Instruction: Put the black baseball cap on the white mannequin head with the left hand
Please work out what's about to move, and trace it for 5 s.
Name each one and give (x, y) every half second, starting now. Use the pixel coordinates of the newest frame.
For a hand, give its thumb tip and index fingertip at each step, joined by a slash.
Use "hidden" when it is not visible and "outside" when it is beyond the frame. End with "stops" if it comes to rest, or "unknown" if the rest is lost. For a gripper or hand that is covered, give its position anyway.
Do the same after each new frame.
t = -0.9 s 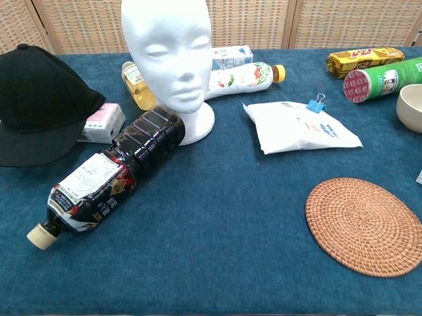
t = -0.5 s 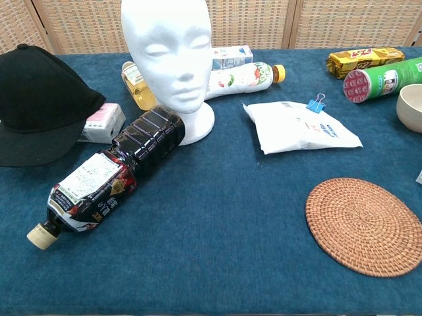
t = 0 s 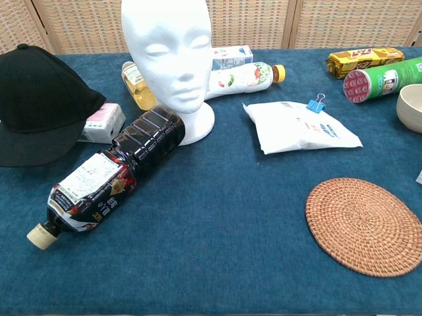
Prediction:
black baseball cap: (40, 105) (40, 105) (40, 105) (40, 105) (40, 104) (41, 104) (44, 99) (50, 82) (49, 70) (40, 53) (50, 18)
black five-fingered robot hand: outside outside outside outside outside (20, 155)/(12, 130) (29, 145)/(19, 125) (34, 112)/(19, 101) (34, 80)/(17, 69) (35, 41)/(18, 24) outside

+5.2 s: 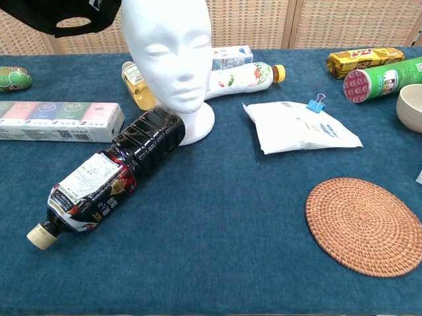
black baseball cap: (59, 0) hidden hidden hidden hidden (162, 0) (163, 0) (162, 0) (155, 10) (145, 26) (140, 38)
black five-fingered robot hand: outside outside outside outside (127, 0)/(119, 0) (120, 0)/(115, 0) (121, 5)/(120, 0) (119, 19)/(117, 0) (86, 41)/(72, 0) (42, 60)/(13, 0) outside

